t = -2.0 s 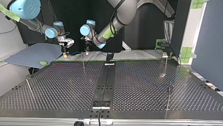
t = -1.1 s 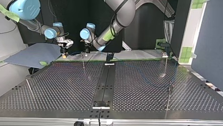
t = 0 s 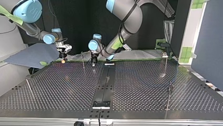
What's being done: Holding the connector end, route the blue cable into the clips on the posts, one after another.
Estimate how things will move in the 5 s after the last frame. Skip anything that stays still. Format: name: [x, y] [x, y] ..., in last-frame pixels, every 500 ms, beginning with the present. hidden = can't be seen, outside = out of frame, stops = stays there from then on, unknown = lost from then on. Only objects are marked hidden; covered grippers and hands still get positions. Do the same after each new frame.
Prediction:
blue cable: [128, 69] [128, 69] [129, 65] [129, 63] stops
robot's left gripper: [93, 65] [94, 65] [94, 63] [93, 59] [89, 58] [88, 50] [85, 49] [85, 51] [86, 51] [83, 48] [83, 51]

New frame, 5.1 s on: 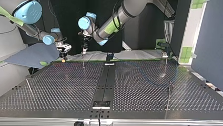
blue cable: [129, 62] [129, 63] [129, 63] [129, 63] [128, 62] [128, 62] [126, 62] [123, 64] [123, 66] stops
robot's left gripper: [84, 51] [89, 51] [94, 54] [102, 58] [105, 54] [109, 48] [114, 41] [121, 33] stops
robot's right gripper: [65, 59] [65, 59] [65, 59] [65, 59] [65, 59] [61, 58] [60, 59] [55, 68] [58, 69] stops

